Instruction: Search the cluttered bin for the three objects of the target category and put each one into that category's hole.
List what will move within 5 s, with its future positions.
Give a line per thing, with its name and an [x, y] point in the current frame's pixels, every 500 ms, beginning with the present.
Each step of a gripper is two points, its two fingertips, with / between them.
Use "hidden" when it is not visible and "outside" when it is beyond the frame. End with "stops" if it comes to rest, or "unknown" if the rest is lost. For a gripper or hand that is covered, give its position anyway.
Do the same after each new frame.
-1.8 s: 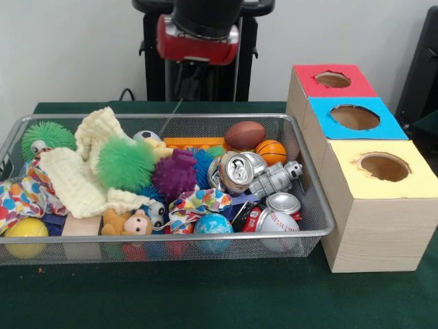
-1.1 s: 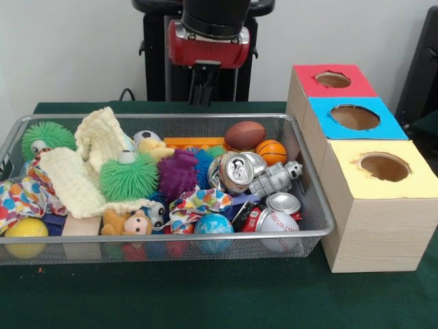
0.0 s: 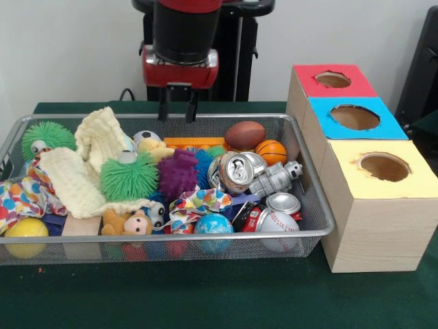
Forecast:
green spiky ball: [129, 176] [129, 176] [129, 176] [129, 176] [129, 176] [130, 177] [143, 184] [160, 195] [167, 207] [166, 213] [163, 212]
cream cloth: [92, 166] [92, 166] [92, 166] [91, 173] [90, 173] [92, 172] [101, 167] [121, 157] [151, 146] [188, 137] [243, 128]
light blue cloth: hidden hidden hidden hidden hidden hidden hidden [122, 150] [141, 149] [170, 139] [217, 122]
polka-dot paper: hidden hidden hidden hidden hidden hidden hidden [179, 148] [206, 136] [240, 122] [289, 101]
green spiky ball with eyes: [48, 144] [48, 144] [48, 144] [48, 144] [48, 144] [48, 144] [49, 145] [52, 148] [56, 150] stops
gripper: [177, 124]/[168, 124] [142, 139]/[117, 138] [130, 151]/[106, 151] [136, 173]/[113, 174] [134, 175]/[112, 176] [131, 176]/[113, 177] [143, 160]/[143, 160] [178, 142]/[178, 142] [197, 132]/[197, 132] [222, 123]/[222, 123] [283, 97]/[283, 97]

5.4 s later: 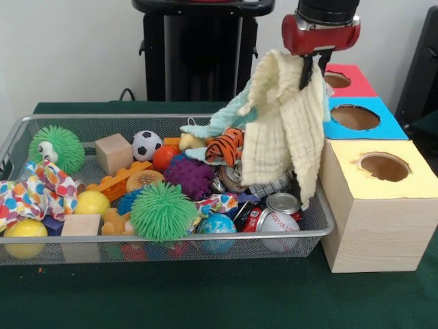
cream cloth: [284, 125] [268, 130] [228, 136] [187, 135] [149, 132] [151, 143] [160, 149] [160, 153] [160, 160] stops
light blue cloth: [250, 118] [233, 122] [205, 129] [188, 127] [163, 122] [161, 129] [162, 132] [155, 135] [139, 143] stops
tiger-striped toy: [225, 147] [224, 156] [217, 163] hidden [187, 143] [185, 147] [196, 152] [193, 152] [184, 149] stops
polka-dot paper: [323, 93] [296, 97] [235, 110] [182, 115] [142, 115] [142, 118] [159, 129] [141, 135] [96, 152] [92, 154] [92, 154]
gripper: [309, 92]/[309, 92] [283, 96]/[283, 96] [223, 108]/[223, 108] [164, 113]/[164, 113] [129, 111]/[129, 111] [148, 126]/[124, 126] [165, 136]/[140, 137] [156, 133]/[131, 134] [122, 115]/[94, 116] [112, 97]/[82, 98] [102, 114]/[72, 117]

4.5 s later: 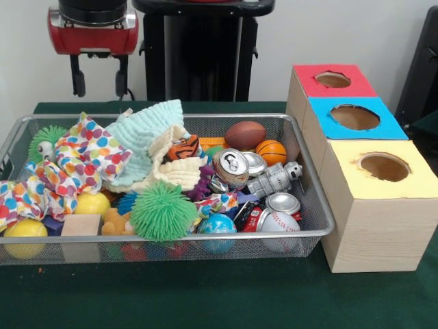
gripper: [111, 98]/[81, 99] [97, 121]/[67, 124] [75, 144]/[44, 148] [59, 154]/[27, 159] [61, 170]/[30, 176] [66, 190]/[37, 197] [57, 193]/[32, 199] [43, 196]/[43, 196] [42, 193]/[34, 194] [41, 181]/[11, 187] [34, 171]/[5, 175]

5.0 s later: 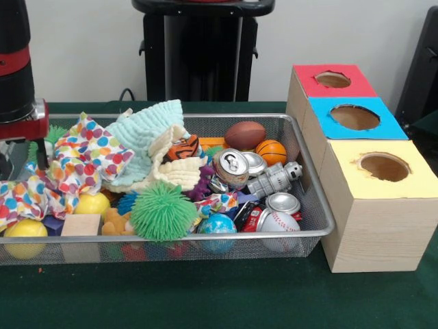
crumpled polka-dot paper: [36, 198] [36, 196] [34, 193] [34, 201] [33, 199] [35, 178] [112, 135] [206, 149] [246, 171] [252, 175] [252, 175]
gripper: [35, 172]/[6, 177] [43, 172]/[16, 177] [53, 183]/[30, 188] [43, 185]/[43, 185] [41, 182]/[41, 182] [45, 151]/[45, 151] [111, 100]/[111, 100] [205, 78]/[182, 86] [175, 83]/[150, 90] [99, 102]/[72, 107] [78, 123]/[52, 128]

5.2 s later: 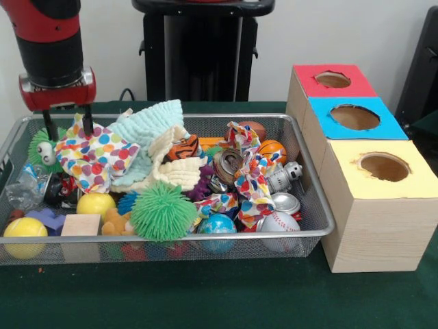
polka-dot paper: [95, 153] [93, 159] [81, 163] stops
gripper: [82, 140]/[57, 144] [83, 164]/[58, 169] [55, 169]/[29, 173] [11, 170]/outside outside outside outside outside [12, 150]/outside [40, 151]/[14, 156] [63, 164]/[38, 171]

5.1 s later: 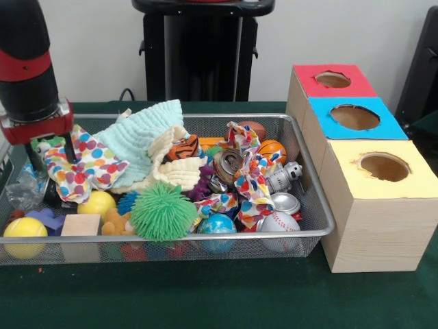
polka-dot paper: [83, 165] [77, 162] [72, 159] [72, 157] [70, 157] [63, 159] [60, 160] [65, 149] [73, 116] [109, 85] [175, 72]
crushed clear plastic bottle: [27, 187] [27, 188] [27, 188] [26, 189] [25, 190] [25, 191] [24, 191] [24, 174] [28, 139] [63, 108] [132, 97]
gripper: [63, 164]/[39, 171] [59, 169]/[35, 175] [41, 162]/[16, 167] [38, 163]/[13, 168] [39, 171]/[14, 176] [32, 175]/[11, 180] [20, 180]/[20, 180] [21, 175]/[21, 175] [17, 125]/[16, 125] [42, 87]/[42, 87] [105, 83]/[104, 83]

